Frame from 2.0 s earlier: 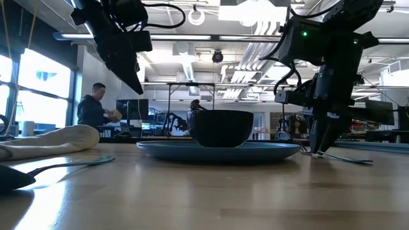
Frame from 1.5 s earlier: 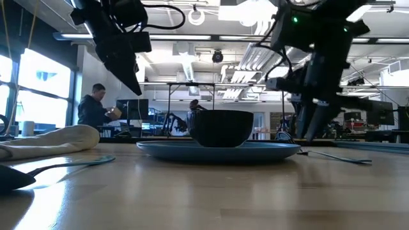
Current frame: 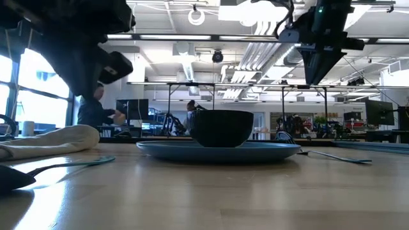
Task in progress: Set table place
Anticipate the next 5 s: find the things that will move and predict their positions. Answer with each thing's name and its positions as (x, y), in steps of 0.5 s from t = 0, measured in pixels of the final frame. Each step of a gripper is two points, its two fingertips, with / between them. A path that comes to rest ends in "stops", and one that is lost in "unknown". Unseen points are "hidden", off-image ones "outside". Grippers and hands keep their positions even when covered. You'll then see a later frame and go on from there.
metal spoon: (46, 170) (46, 170) (46, 170) (46, 170) (46, 170) (46, 170) (50, 170) (61, 170) (74, 173) stops
robot's left gripper: (93, 84)/(87, 81) (89, 82)/(82, 70) (60, 109)/(56, 93) (27, 108)/(20, 87) (61, 137)/(60, 115) (71, 128)/(72, 106) (51, 137)/(55, 119) (84, 150)/(91, 136) (108, 164)/(115, 153) (107, 166)/(107, 166) (81, 166)/(81, 166)
robot's right gripper: (310, 85)/(315, 86) (317, 75)/(321, 75) (316, 68)/(319, 68) (311, 67)/(314, 68) (309, 68)/(312, 68) (307, 67)/(310, 67) (301, 66)/(304, 66) stops

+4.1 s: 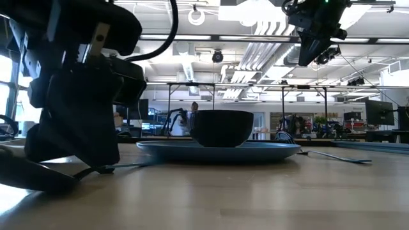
metal spoon: (77, 173) (76, 173) (75, 174) (74, 174) (74, 174) (74, 174) (74, 174) (73, 174) (67, 174) (50, 170) (35, 169)
robot's left gripper: (110, 165)/(114, 159) (103, 168)/(103, 168) (76, 158)/(76, 158) (97, 92)/(97, 92) (85, 99)/(85, 99) (114, 94)/(114, 94) (142, 113)/(142, 113) (165, 144)/(165, 144) (142, 154)/(142, 154) (108, 155)/(108, 155) (59, 152)/(59, 152)

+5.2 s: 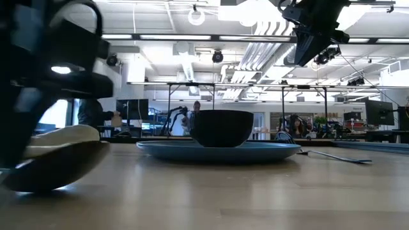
metal spoon: (31, 171) (28, 172) (28, 172) (28, 172) (28, 172) (40, 158) (59, 133) (122, 87) (165, 70) (168, 94) (179, 99)
robot's left gripper: (24, 150)/(24, 150) (32, 118)/(32, 118) (47, 105)/(3, 106) (32, 126)/outside (18, 171)/outside (9, 171)/(2, 172) (47, 127)/(46, 127) (127, 61)/(127, 61) (158, 60)/(158, 60) (176, 78)/(176, 78) (204, 77)/(204, 77)

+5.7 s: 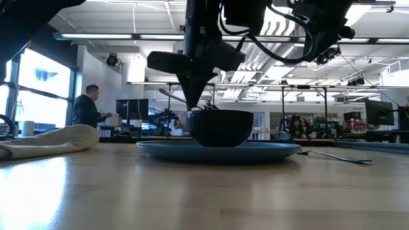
metal spoon: (195, 107) (196, 110) (196, 112) (197, 113) (198, 114) (201, 114) stops
robot's left gripper: (191, 97)/(191, 97) (194, 98)/(194, 98) (191, 104)/(191, 104) (193, 106)/(193, 106) (196, 105)/(190, 106) (224, 65)/(218, 67) (209, 24)/(207, 25) (180, 15)/(180, 15) (128, 38)/(128, 38) (110, 55)/(110, 55) (106, 69)/(106, 69)
robot's right gripper: (304, 61)/(308, 62) (304, 61)/(307, 62) (304, 61)/(307, 62) (304, 61)/(307, 62) (303, 61)/(307, 62) (301, 56)/(304, 57) (320, 23)/(320, 23) outside outside (339, 3)/(339, 3) (337, 14)/(337, 14)

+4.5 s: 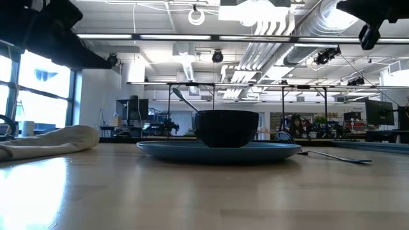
metal fork: (330, 155) (330, 155) (330, 155) (330, 155) (330, 155) (323, 154) (302, 153) (302, 153) (303, 154) (306, 154) (337, 156)
robot's left gripper: (110, 55)/(110, 55) (106, 69)/(106, 69) stops
robot's right gripper: (339, 3)/(339, 3) (337, 14)/(337, 14) (342, 103)/(342, 103) (357, 140)/(357, 140) (355, 160)/(355, 160) (346, 156)/(346, 156) (335, 145)/(335, 145) (304, 137)/(304, 137) (298, 150)/(298, 150) (305, 155)/(305, 155) (329, 151)/(329, 151)

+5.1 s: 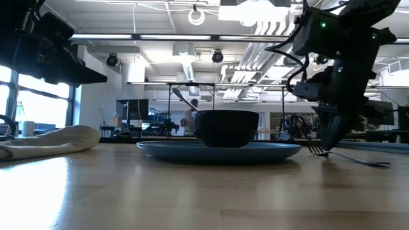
metal fork: (345, 156) (345, 156) (345, 156) (340, 154) (328, 150) (322, 150) (323, 155) stops
robot's right gripper: (326, 150)/(326, 150) (318, 147)/(318, 147) (320, 148)/(320, 148) (321, 152)/(321, 152) (310, 156)/(310, 156) (302, 154)/(302, 154) (299, 146)/(299, 146) (289, 97)/(289, 97) (317, 30)/(317, 30) (334, 54)/(334, 54) (332, 55)/(332, 55)

